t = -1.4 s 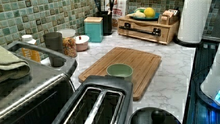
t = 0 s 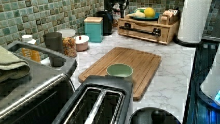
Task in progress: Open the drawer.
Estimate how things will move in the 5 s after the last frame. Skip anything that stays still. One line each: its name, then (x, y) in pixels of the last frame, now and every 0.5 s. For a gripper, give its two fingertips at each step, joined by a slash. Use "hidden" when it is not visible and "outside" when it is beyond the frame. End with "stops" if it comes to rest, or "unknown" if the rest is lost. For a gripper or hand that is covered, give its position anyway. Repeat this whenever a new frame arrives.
wooden drawer with black handle: (147, 28) (147, 28) (147, 28) (147, 28) (147, 28) (147, 28) (147, 28) (147, 28) (147, 29) (144, 31) (139, 34)
robot gripper: (113, 19)/(123, 17) (123, 23)/(132, 17) (129, 25)/(136, 18) (130, 28)/(136, 22) (129, 30)/(136, 25) (130, 35)/(137, 29) (130, 38)/(138, 32) (130, 40)/(138, 33) (130, 42)/(138, 35) (126, 45)/(135, 38) (120, 50)/(129, 42)

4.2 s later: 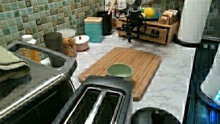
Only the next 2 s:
wooden drawer with black handle: (146, 29) (142, 32) (137, 35) (135, 36) (135, 36)
robot gripper: (130, 42)/(138, 36) (124, 47)/(132, 39) (118, 52)/(126, 43) (116, 52)/(124, 44) (115, 52)/(124, 43)

